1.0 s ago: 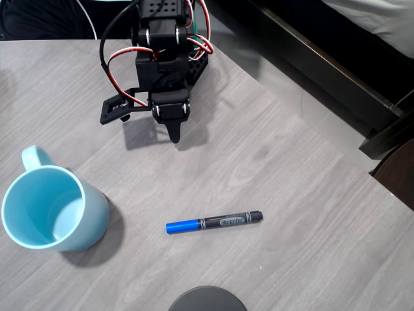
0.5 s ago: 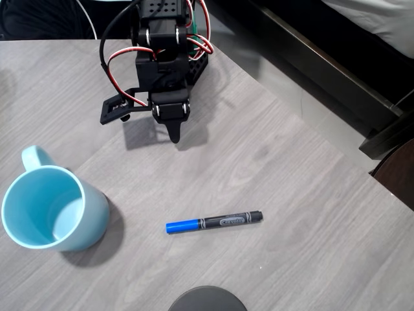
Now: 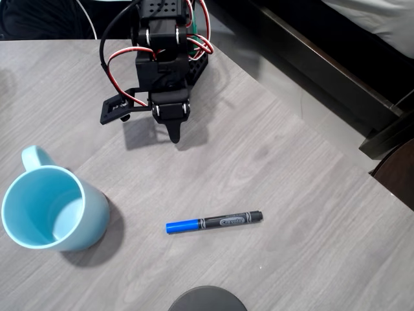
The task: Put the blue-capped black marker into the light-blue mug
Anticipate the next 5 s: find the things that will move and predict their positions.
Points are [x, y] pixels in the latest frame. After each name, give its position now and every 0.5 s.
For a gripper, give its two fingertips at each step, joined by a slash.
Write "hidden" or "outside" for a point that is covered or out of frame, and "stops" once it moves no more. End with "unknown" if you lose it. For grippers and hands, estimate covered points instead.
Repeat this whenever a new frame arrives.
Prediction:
blue-capped black marker: [214, 222] [214, 222] [214, 222] [214, 222] [214, 222] [159, 225] [103, 227] [48, 229] [53, 224] [58, 219] [59, 216]
gripper: [176, 141]/[176, 141] [175, 143]/[175, 143] [206, 158]/[206, 158] [226, 208]/[226, 225] [227, 214]/[228, 233] [221, 224]/[221, 231] [146, 227]/[139, 232] [55, 241]/[43, 242] [62, 249]/[41, 249] [104, 227]/[89, 229] [184, 169]/[184, 169]

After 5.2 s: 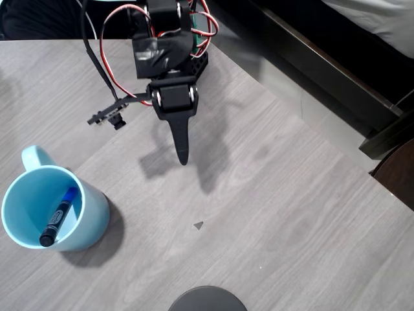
gripper: [184, 165]/[184, 165] [184, 164]/[184, 164] [192, 150]/[192, 150] [190, 140]/[190, 140] [181, 141]/[181, 141] stops

